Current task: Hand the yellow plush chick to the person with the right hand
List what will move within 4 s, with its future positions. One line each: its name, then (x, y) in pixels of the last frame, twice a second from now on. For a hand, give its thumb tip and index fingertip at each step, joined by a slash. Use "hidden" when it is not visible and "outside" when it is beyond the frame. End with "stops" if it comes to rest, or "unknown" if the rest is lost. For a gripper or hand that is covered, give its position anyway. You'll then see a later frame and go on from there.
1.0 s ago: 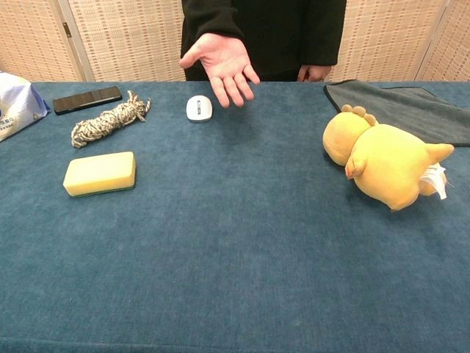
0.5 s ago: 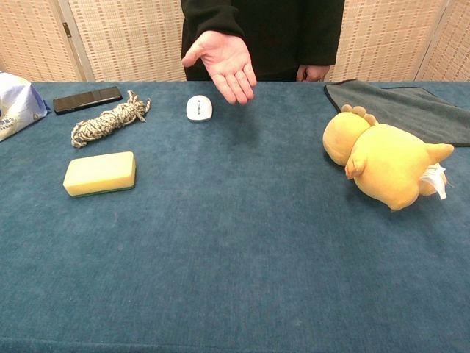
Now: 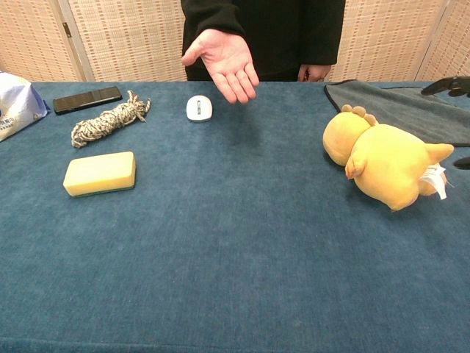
yellow plush chick: (384, 157) (384, 157) (383, 157) (373, 111) (316, 38) (264, 13) (263, 24) (256, 23) (245, 27)
robot hand: (454, 164)/(422, 93) (372, 169)/(370, 111) (378, 168)/(376, 127) (371, 112)/(373, 80) outside outside (251, 14)/(257, 0) outside outside
human hand on the left: (184, 63)/(233, 102) (182, 64)/(231, 103) (182, 63)/(231, 102) (183, 63)/(232, 102) (190, 56)/(239, 96) (199, 40)/(248, 85) (215, 18)/(263, 72) (210, 12)/(261, 67) (198, 15)/(249, 69)

